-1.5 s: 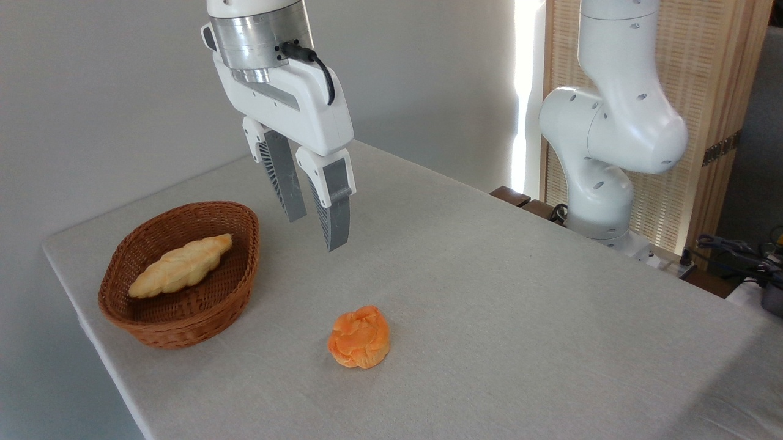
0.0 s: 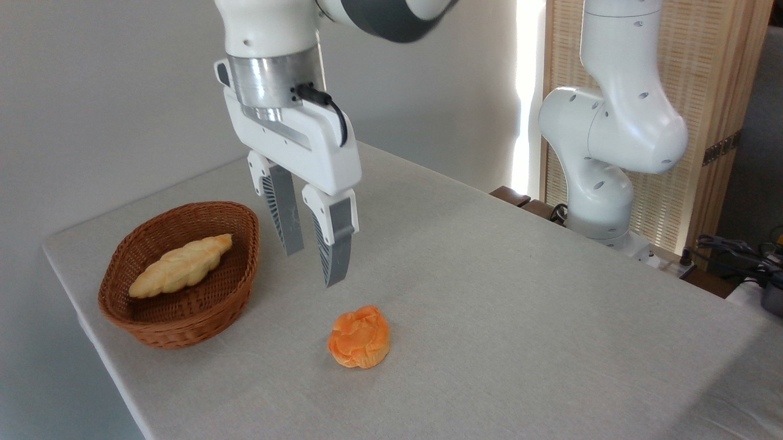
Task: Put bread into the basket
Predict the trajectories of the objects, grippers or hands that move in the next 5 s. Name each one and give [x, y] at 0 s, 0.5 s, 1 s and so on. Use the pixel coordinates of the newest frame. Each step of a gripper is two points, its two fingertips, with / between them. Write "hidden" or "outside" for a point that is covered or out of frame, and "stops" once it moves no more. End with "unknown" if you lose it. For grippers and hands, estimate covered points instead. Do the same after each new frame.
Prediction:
round orange bread bun: [360, 337] [360, 337] [360, 337] [355, 331] [355, 331] [322, 271] [234, 232] [168, 241] [165, 246] stops
robot gripper with grey fingers: [294, 252]/[334, 284] [314, 293]/[354, 325] [336, 317]/[375, 348] [344, 326]/[382, 356] [348, 331]/[372, 350] [319, 268]/[337, 282] [231, 230]/[248, 241] [162, 239]/[184, 255] [155, 232]/[184, 259] [175, 216]/[210, 251] [244, 202]/[284, 232]

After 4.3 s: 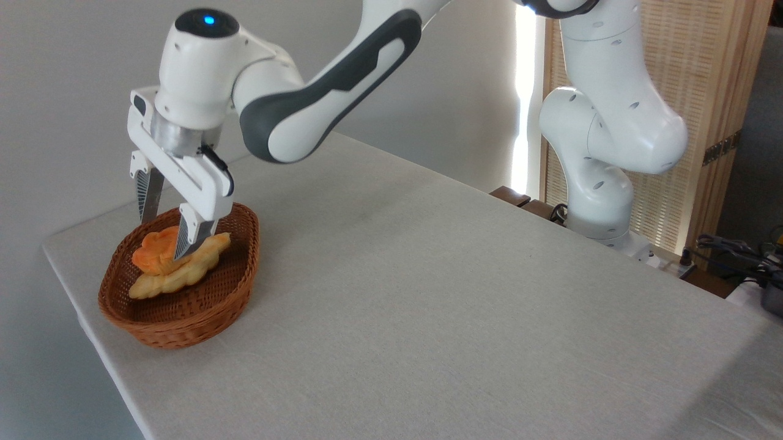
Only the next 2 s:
robot gripper with grey fingers: [147, 221]/[181, 258] [216, 208]/[254, 240] [273, 197]/[314, 225] [275, 201]/[316, 229] [279, 207]/[321, 233]

